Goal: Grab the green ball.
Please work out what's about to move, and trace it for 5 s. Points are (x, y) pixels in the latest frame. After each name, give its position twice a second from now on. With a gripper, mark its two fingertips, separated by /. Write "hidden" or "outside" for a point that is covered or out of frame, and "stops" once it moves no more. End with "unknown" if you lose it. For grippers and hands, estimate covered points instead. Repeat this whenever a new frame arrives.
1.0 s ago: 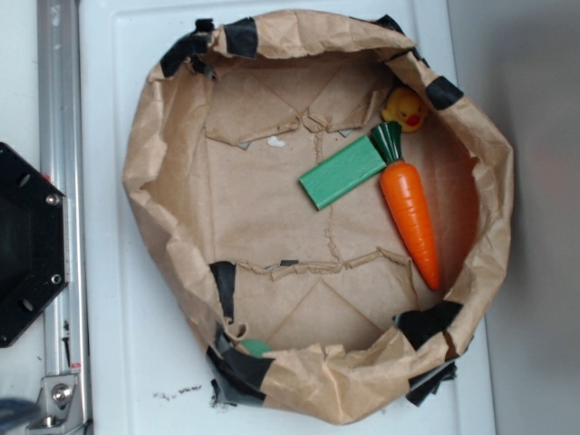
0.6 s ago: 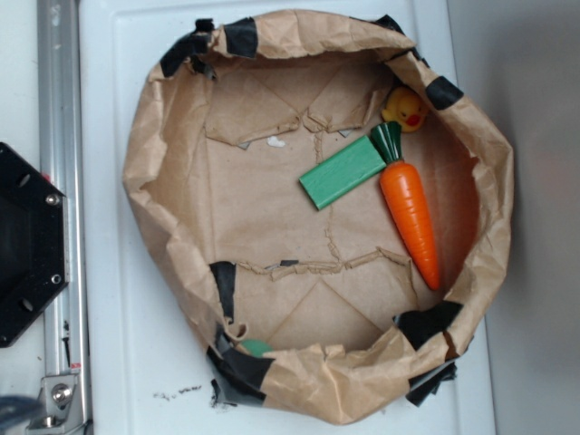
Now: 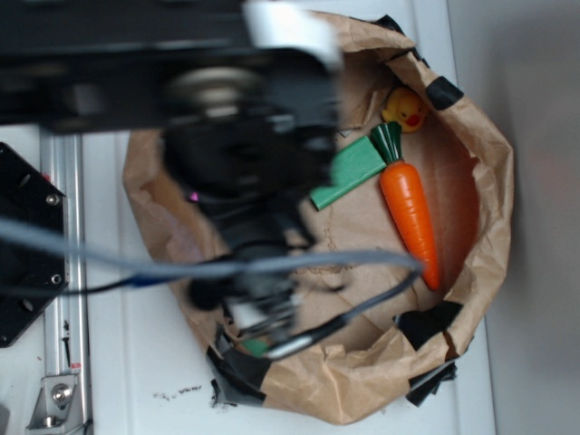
green ball: (251, 365) (251, 365) (251, 365) hidden hidden hidden (243, 363) (266, 354) (320, 334) (360, 293) (379, 276)
robot's right gripper: (205, 186)/(243, 287) (267, 232)/(326, 299) (223, 283)/(281, 344) (207, 315)/(269, 375) (203, 350)/(264, 405) (205, 366)/(254, 409) (233, 352)/(253, 382) (262, 277)/(274, 297) (253, 287)/(281, 323) (282, 315)/(343, 373) (304, 289)/(352, 362)

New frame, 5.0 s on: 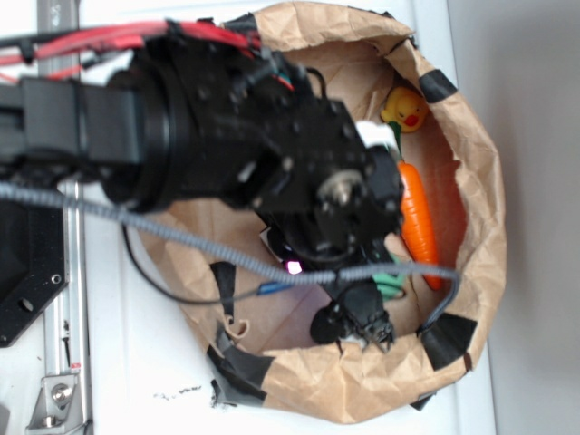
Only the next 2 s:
green ball: (379, 276) (376, 277) hidden hidden (325, 206)
robot's right gripper: (304, 289)/(352, 362) (325, 292)/(359, 375) (347, 289)/(367, 343) (354, 283)/(365, 317) (311, 212)/(316, 247)

